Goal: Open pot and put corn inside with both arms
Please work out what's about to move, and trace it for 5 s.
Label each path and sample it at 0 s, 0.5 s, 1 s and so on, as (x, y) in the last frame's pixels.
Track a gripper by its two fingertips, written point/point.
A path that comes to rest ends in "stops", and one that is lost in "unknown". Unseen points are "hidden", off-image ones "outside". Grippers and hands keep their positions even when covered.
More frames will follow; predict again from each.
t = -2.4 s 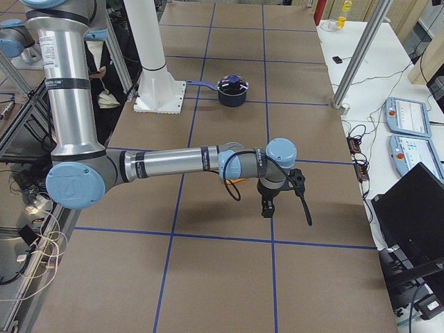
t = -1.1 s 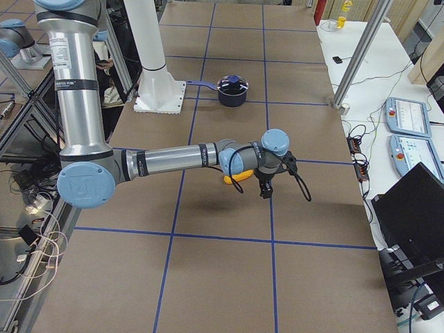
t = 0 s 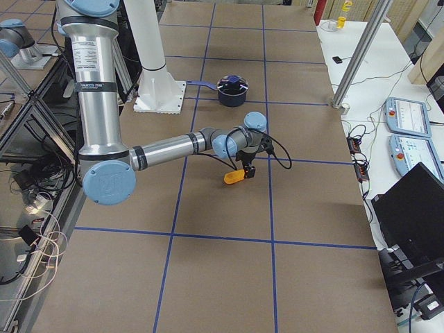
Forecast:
yellow corn cob: (238, 176) (238, 176) (238, 175) (237, 170) (236, 166) (245, 151) (251, 141) (255, 134) stops
robot's left gripper: outside outside/(234, 3) (231, 5)/(232, 9) (230, 6)/(232, 10) (229, 12)/(230, 17) (229, 31)/(232, 37) (233, 44)/(236, 51) (234, 59)/(237, 66) (234, 70)/(238, 78) (233, 74)/(237, 82) (231, 77)/(234, 85)
robot's right gripper: (238, 161)/(245, 177) (234, 163)/(242, 178) (235, 166)/(242, 180) (236, 168)/(239, 175) (237, 162)/(241, 168) (249, 146)/(252, 153) (256, 133)/(259, 140) (258, 129)/(261, 136) stops

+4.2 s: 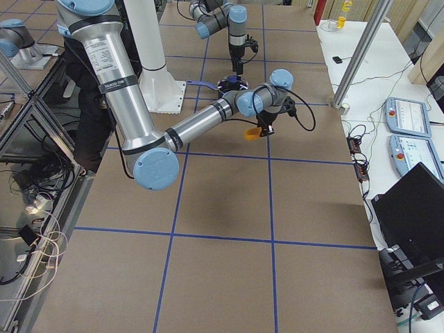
yellow corn cob: (255, 133) (255, 133) (255, 133) (256, 132) (257, 128) (258, 116) (256, 103) (249, 90) (244, 85) (241, 86) (237, 86)
glass lid with blue knob: (232, 84) (232, 84) (232, 84) (232, 82) (231, 77) (229, 62) (230, 50) (234, 45) hidden hidden hidden
robot's left gripper: (234, 72)/(238, 80) (232, 75)/(236, 84) (231, 77)/(234, 85) (231, 80)/(233, 85) (228, 73)/(230, 78) (226, 55)/(226, 60) (230, 45)/(228, 50) (234, 39)/(233, 43) stops
robot's right gripper: (259, 129)/(261, 136) (259, 129)/(262, 136) (259, 129)/(262, 136) (259, 129)/(262, 136) (260, 126)/(263, 133) (262, 114)/(264, 120) (259, 99)/(260, 106) (251, 86)/(252, 92) (244, 81)/(245, 87) (239, 82)/(239, 87) (238, 85)/(238, 90)

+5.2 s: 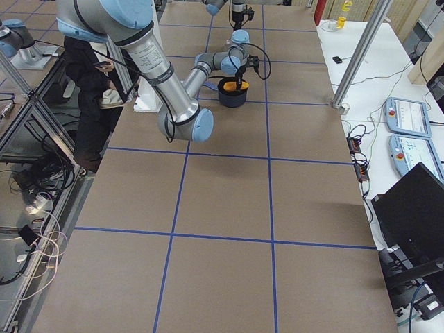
yellow corn cob: (236, 86) (233, 92) stops
robot's left gripper: (237, 39)/(236, 42) (238, 40)/(236, 43) (238, 41)/(236, 45) (238, 42)/(237, 45) (239, 40)/(236, 46) (238, 30)/(236, 34) (239, 11)/(236, 15) outside/(236, 2) outside/(236, 1) stops
robot's right gripper: (238, 84)/(238, 90) (240, 74)/(241, 87) (244, 71)/(245, 84) (245, 71)/(246, 84) (245, 71)/(247, 84) (250, 76)/(251, 90) (260, 98)/(265, 112) (272, 126)/(279, 142) (276, 158)/(284, 177) (272, 170)/(280, 190) (273, 172)/(281, 191)

